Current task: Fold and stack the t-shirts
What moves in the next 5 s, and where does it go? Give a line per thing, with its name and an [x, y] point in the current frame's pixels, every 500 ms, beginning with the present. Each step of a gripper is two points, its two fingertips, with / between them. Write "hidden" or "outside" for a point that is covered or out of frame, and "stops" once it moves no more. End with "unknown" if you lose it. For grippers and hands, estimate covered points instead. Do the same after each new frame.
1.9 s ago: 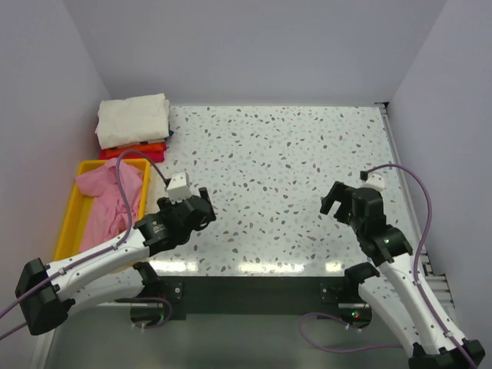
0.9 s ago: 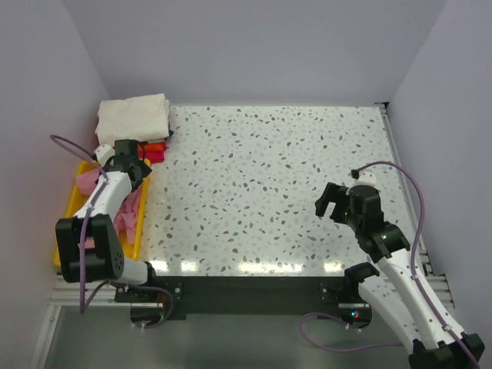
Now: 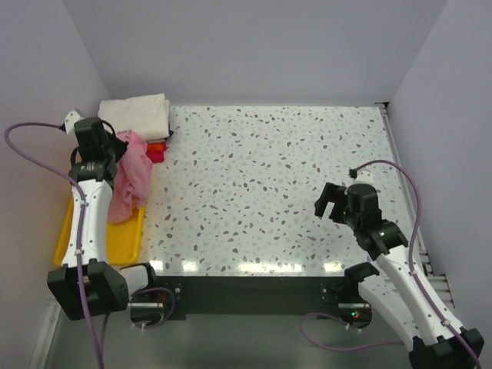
pink t-shirt: [127, 177] [195, 139] [255, 167] [256, 186] [256, 186] [256, 186] [256, 186] [256, 186] [255, 186] [253, 186] [250, 185]
robot's left gripper: [120, 143]/[121, 143] [187, 104]/[187, 104] [249, 128]/[253, 129] [223, 153]/[248, 154] [209, 213]/[234, 215] [236, 217]/[255, 221] [237, 218]/[249, 220] [241, 218]/[243, 218] [234, 210]/[234, 210] [211, 203]/[211, 203] [201, 207]/[201, 207]
robot's right gripper: [316, 203]/[342, 208] [319, 200]/[345, 206] [325, 198]/[352, 205] [314, 201]/[339, 204] [300, 209]/[324, 210] [302, 210]/[326, 211] [302, 210]/[326, 212] [303, 210]/[327, 212] [301, 212]/[325, 213] [262, 243]/[283, 230] [240, 240]/[259, 226]

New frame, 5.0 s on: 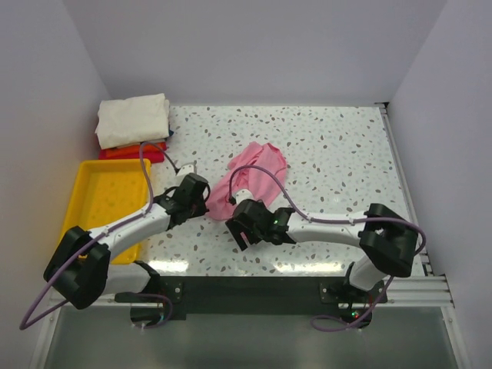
pink t-shirt: [250, 185] [250, 185] [250, 184] [254, 179] [258, 179] [253, 177] [262, 197] [270, 189] [271, 183] stops
robot's left gripper: [202, 207]/[202, 207] [203, 209]/[203, 209] [202, 207]/[202, 207] [198, 188]/[198, 188] [181, 150]/[181, 150] [110, 127]/[110, 127] [129, 115]/[129, 115] [192, 118]/[206, 115] [205, 153]/[231, 150] [219, 214]/[242, 213] [224, 215]/[240, 213]
robot's right gripper: [239, 240]/[258, 226] [242, 239]/[253, 232] [249, 230]/[249, 230] [302, 179]/[302, 179] [345, 150]/[345, 150] [414, 123]/[415, 123] [415, 130]/[415, 130] [373, 151]/[374, 151] [361, 166]/[362, 166] [353, 184]/[353, 184] [351, 183]/[351, 183]

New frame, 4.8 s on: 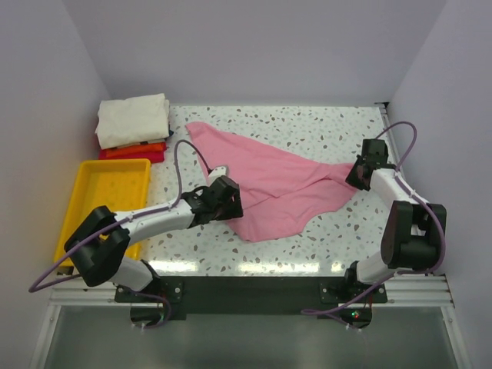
pink t-shirt: [271, 183] [271, 183] [271, 183] [271, 183] [279, 187] [258, 163] [252, 174] [290, 188] [279, 197] [271, 201] [271, 200]
robot's left gripper: [224, 213]/[242, 211] [227, 212]/[239, 210] [231, 210]/[232, 209] [231, 200]/[231, 200] [205, 137]/[205, 137] [133, 94]/[133, 94] [84, 110]/[84, 110] [125, 92]/[125, 92] [184, 130]/[192, 127] [184, 128]/[207, 120] [196, 177]/[220, 172]
robot's right gripper: [351, 183]/[351, 183] [351, 183]/[351, 183] [350, 183]/[350, 183] [349, 181]/[349, 182] [373, 142]/[373, 143] [426, 99]/[426, 100] outside [474, 67]/[474, 67] [345, 111]/[350, 113] [322, 117]/[343, 125] [303, 147]/[323, 155]

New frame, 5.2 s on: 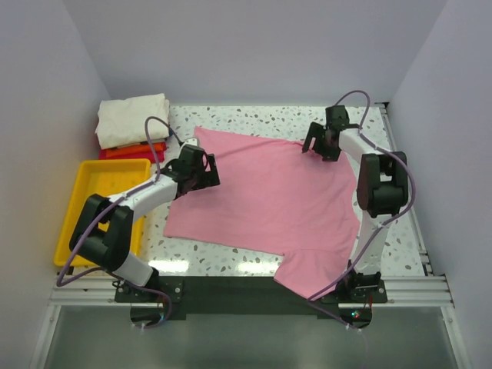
robot's left gripper: [192, 184]/[216, 180] [190, 195]/[214, 190] [188, 195]/[212, 190] [187, 195]/[211, 190] [187, 195]/[211, 190] [187, 195]/[211, 190] [187, 195]/[211, 190] [187, 196]/[211, 192] [188, 198]/[211, 193] [192, 191]/[216, 187] [190, 160]/[213, 155]
robot's right gripper: [304, 151]/[323, 158] [304, 149]/[317, 154] [310, 148]/[315, 150] [315, 141]/[318, 142] [315, 136]/[315, 136] [302, 129]/[302, 129] [296, 124]/[296, 124] [287, 119]/[287, 119] [272, 122]/[293, 117] [305, 127]/[330, 131] [319, 164]/[342, 171]

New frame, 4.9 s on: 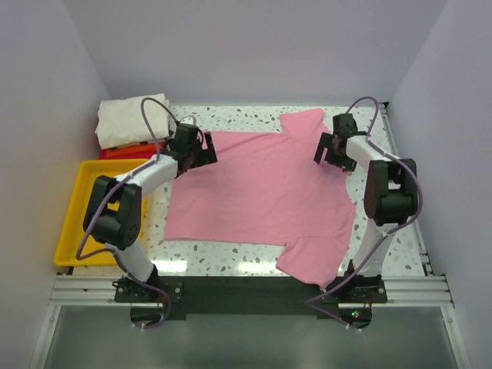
pink t-shirt: [268, 192] [274, 188] [277, 179] stops
robot's left gripper: [191, 163]/[214, 157] [193, 148]/[214, 143] [194, 136]/[215, 131] [192, 137]/[214, 132] [180, 197]/[204, 188] [175, 227]/[193, 216] [173, 229]/[185, 220] [179, 221]/[180, 220] [179, 219]/[179, 219] [174, 225]/[174, 225] [174, 225]/[174, 225]
robot's right gripper: [320, 162]/[343, 169] [323, 157]/[346, 163] [326, 150]/[348, 155] [326, 149]/[349, 155] [338, 178]/[362, 192] [341, 188]/[362, 205] [339, 191]/[360, 207] [339, 191]/[361, 207] [330, 197]/[353, 210] [309, 238]/[335, 245] [313, 254]/[336, 262]

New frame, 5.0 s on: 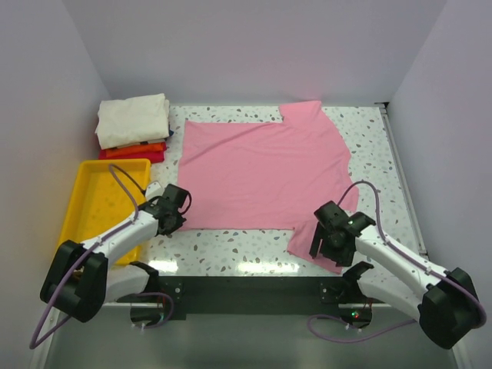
pink t-shirt: [273, 180] [273, 180] [271, 181] [269, 178] [266, 176] [266, 170] [267, 166] stops
robot's left gripper: [174, 225]/[174, 225] [174, 225]/[174, 225] [172, 232]/[172, 232] [174, 234]/[174, 234] [178, 220]/[178, 220] [172, 208]/[172, 208] [170, 199]/[170, 199] [170, 196]/[170, 196] [172, 192]/[172, 192] [170, 193]/[173, 191] [157, 185]/[178, 169]
robot's right gripper: [314, 257]/[335, 264] [321, 262]/[324, 263] [324, 266]/[325, 267] [321, 251]/[322, 252] [316, 218]/[317, 218] [323, 191]/[324, 192] [323, 176]/[324, 176] [320, 169]/[321, 169] [318, 165]/[319, 166] [311, 164]/[313, 165] [300, 140]/[322, 150]

